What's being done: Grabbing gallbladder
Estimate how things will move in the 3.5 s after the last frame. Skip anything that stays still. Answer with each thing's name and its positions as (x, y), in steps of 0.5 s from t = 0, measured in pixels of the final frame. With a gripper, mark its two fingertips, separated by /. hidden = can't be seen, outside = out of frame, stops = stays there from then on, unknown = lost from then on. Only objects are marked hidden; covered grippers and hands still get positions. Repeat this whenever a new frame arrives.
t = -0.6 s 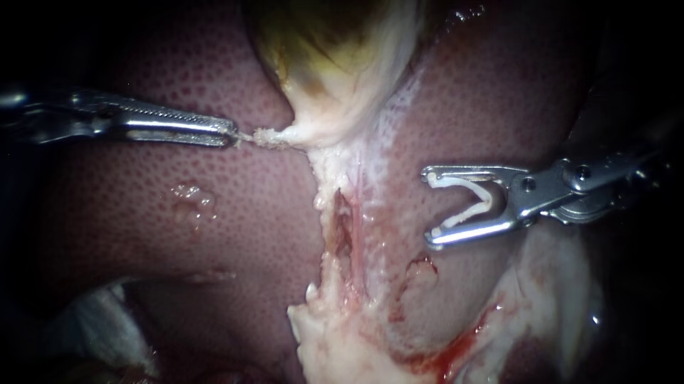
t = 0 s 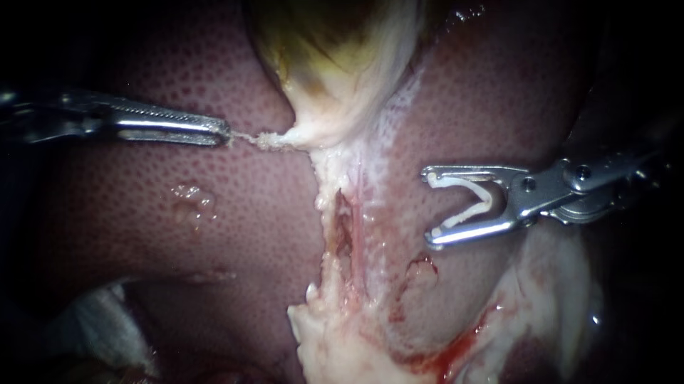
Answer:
gallbladder: (333, 64) (334, 64) (335, 65) (334, 64) (332, 63) (330, 62) (322, 59) (315, 55)
left gripper: (229, 127)/(227, 141) (258, 128)/(257, 160) (287, 130)/(287, 180) (294, 129)/(294, 178) (287, 128)/(286, 162) (279, 127)/(278, 145) (257, 113)/(255, 127) (236, 98)/(234, 113)

